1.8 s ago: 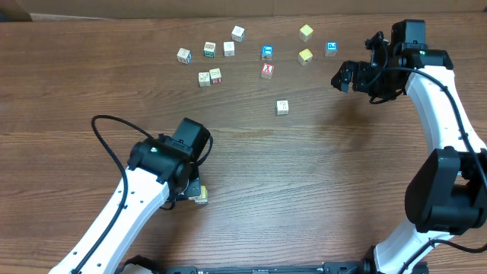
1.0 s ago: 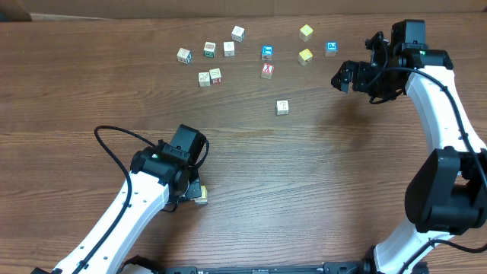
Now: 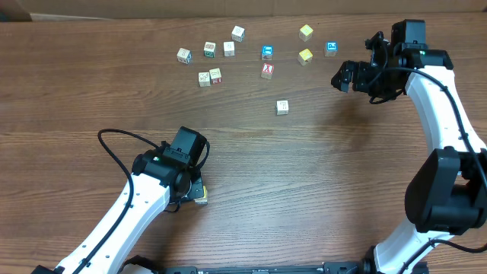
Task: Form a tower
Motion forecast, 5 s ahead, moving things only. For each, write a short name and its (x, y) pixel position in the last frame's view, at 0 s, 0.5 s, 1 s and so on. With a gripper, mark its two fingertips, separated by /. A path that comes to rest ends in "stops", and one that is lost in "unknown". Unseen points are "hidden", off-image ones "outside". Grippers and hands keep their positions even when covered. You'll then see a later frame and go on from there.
robot's left gripper: (184, 192)/(184, 192) (184, 191)/(185, 191) (185, 189)/(185, 189) (186, 187)/(186, 187) (165, 169)/(171, 167) (146, 72)/(177, 65) (181, 77)/(194, 75) (193, 79)/(211, 76) (195, 76)/(204, 75) (193, 79)/(201, 78) (191, 86)/(202, 85)

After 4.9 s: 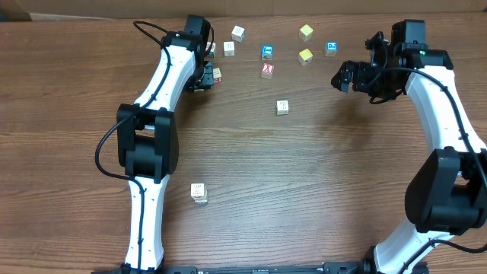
cream letter block: (199, 84) (196, 84) (193, 84) (179, 85) hidden hidden hidden hidden hidden hidden hidden
robot's left gripper: (191, 86)/(202, 85) (191, 82)/(203, 81) (191, 80)/(199, 80) (173, 81)/(181, 80) (157, 97)/(166, 96) (157, 157)/(166, 155) (185, 178)/(193, 177) (194, 181)/(202, 181) (192, 186)/(200, 186) stops

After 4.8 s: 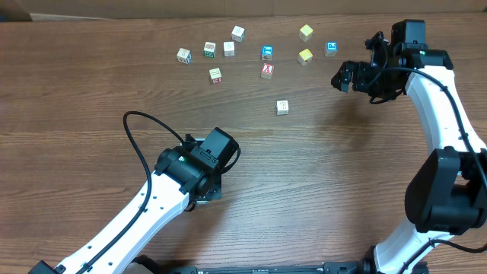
robot's left gripper: (193, 187)/(201, 187) (192, 186)/(200, 186) (190, 187)/(201, 186) (189, 187)/(201, 186) (188, 189)/(200, 188) (182, 186)/(204, 185) (159, 181)/(160, 181) (169, 204)/(170, 204) (177, 198)/(178, 198) (185, 195)/(185, 194) (186, 194)/(186, 194)

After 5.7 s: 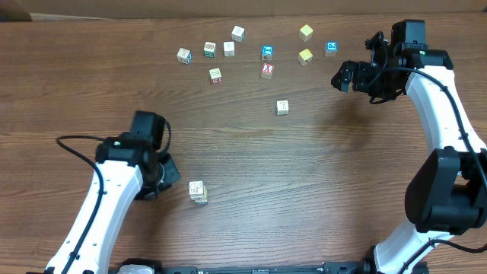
robot's left gripper: (163, 186)/(163, 186) (129, 189)/(165, 170) (128, 189)/(164, 170) (127, 187)/(163, 168) (119, 142)/(155, 122) (120, 122)/(159, 113) (122, 148)/(159, 139) (122, 160)/(159, 152) (121, 164)/(159, 157) stops

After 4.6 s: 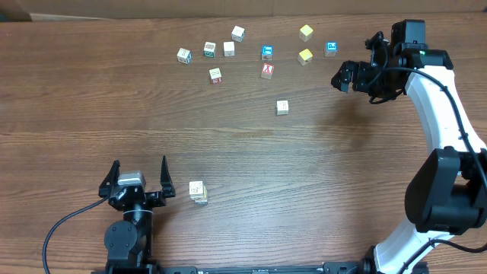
robot's right gripper: (334, 83)/(366, 88) (334, 83)/(366, 88) (334, 83)/(366, 88) (334, 83)/(366, 88) (342, 62)/(376, 61) (324, 103)/(356, 93) (321, 140)/(352, 129) (322, 162)/(355, 149) (324, 166)/(359, 152) (328, 165)/(365, 149) (331, 164)/(370, 147)

